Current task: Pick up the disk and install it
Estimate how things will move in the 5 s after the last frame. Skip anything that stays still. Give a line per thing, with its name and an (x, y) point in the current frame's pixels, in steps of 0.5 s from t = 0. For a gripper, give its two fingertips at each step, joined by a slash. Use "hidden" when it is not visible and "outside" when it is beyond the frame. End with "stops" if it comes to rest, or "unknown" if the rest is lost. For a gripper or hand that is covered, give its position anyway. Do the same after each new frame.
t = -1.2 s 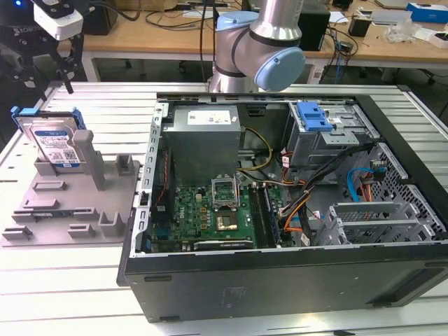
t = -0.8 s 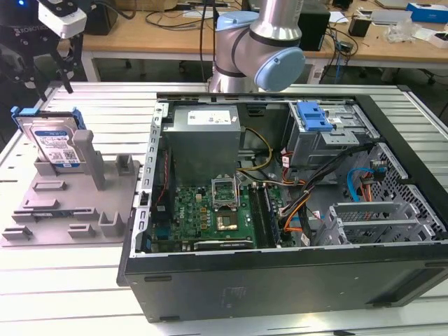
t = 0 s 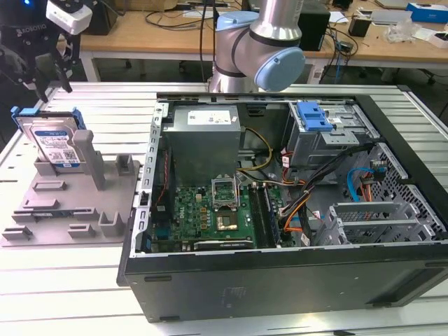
gripper: (67, 95)/(46, 104) (66, 95)/(46, 105) (64, 95)/(47, 106) (63, 95)/(47, 107) (62, 95)/(48, 107) (60, 95)/(50, 108) (59, 95)/(50, 108) (59, 96)/(50, 108) (60, 96)/(51, 109) (51, 97)/(42, 110) (43, 98)/(33, 111)

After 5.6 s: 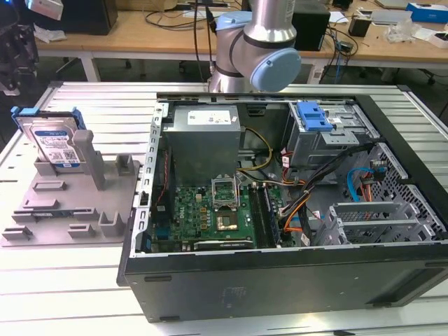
gripper: (35, 98)/(26, 111) (34, 100)/(24, 113) (34, 102)/(25, 114) (35, 103)/(26, 116) (35, 106)/(27, 119) (35, 108)/(27, 121) (35, 109)/(28, 122) (35, 110)/(28, 123) (36, 111)/(29, 124) (36, 112)/(29, 125) (37, 114)/(31, 127)

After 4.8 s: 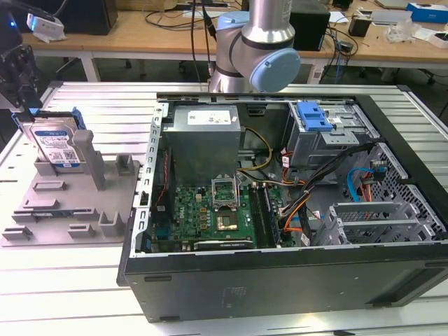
gripper: (37, 114)/(30, 126) (38, 116)/(31, 128) (39, 117)/(32, 130) (40, 118)/(33, 131) (41, 120)/(34, 133) (41, 121)/(35, 134) (42, 123)/(35, 135) (42, 125)/(36, 136) stops

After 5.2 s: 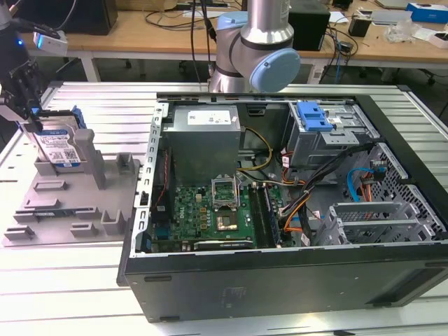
hard disk in blue caddy: (55, 138) (55, 136) (54, 133) (53, 131) (51, 127) (48, 119) (46, 112) (43, 104) (40, 92) (37, 81) (34, 71)
gripper: (42, 127)/(37, 136) (42, 127)/(37, 136) (41, 125)/(36, 135) (38, 120)/(34, 129) (36, 114)/(31, 123) (32, 105)/(27, 114) (28, 95)/(23, 104) (24, 86)/(18, 95) (18, 74)/(12, 82) (12, 61)/(6, 69) (7, 47)/outside

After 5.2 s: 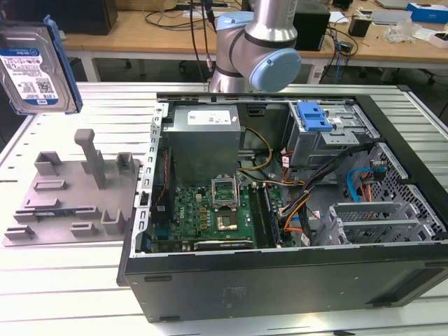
hard disk in blue caddy: (33, 67) (28, 55) (26, 48) (33, 49) (41, 51) (50, 56) (65, 61) (79, 65) (97, 70) (125, 74) (154, 79)
gripper: (5, 43)/outside (0, 32)/outside outside (1, 26)/outside (16, 30)/(8, 38) (27, 34)/(19, 42) (43, 38)/(36, 47) (58, 42)/(52, 51) (80, 46)/(75, 55) (107, 50)/(104, 60) (137, 54)/(135, 64)

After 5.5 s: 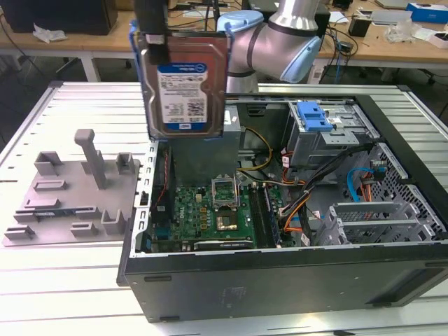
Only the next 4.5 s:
hard disk in blue caddy: (183, 84) (213, 90) (244, 95) (270, 101) (289, 104) (298, 106) (301, 106) (301, 106) (302, 108) (306, 117)
gripper: (170, 58)/(170, 69) (194, 61)/(195, 73) (228, 67)/(231, 78) (255, 71)/(259, 83) (275, 75)/(281, 87) (282, 76)/(289, 89) (282, 76)/(289, 89) (282, 76)/(289, 89) (283, 77)/(289, 89) (287, 86)/(294, 100)

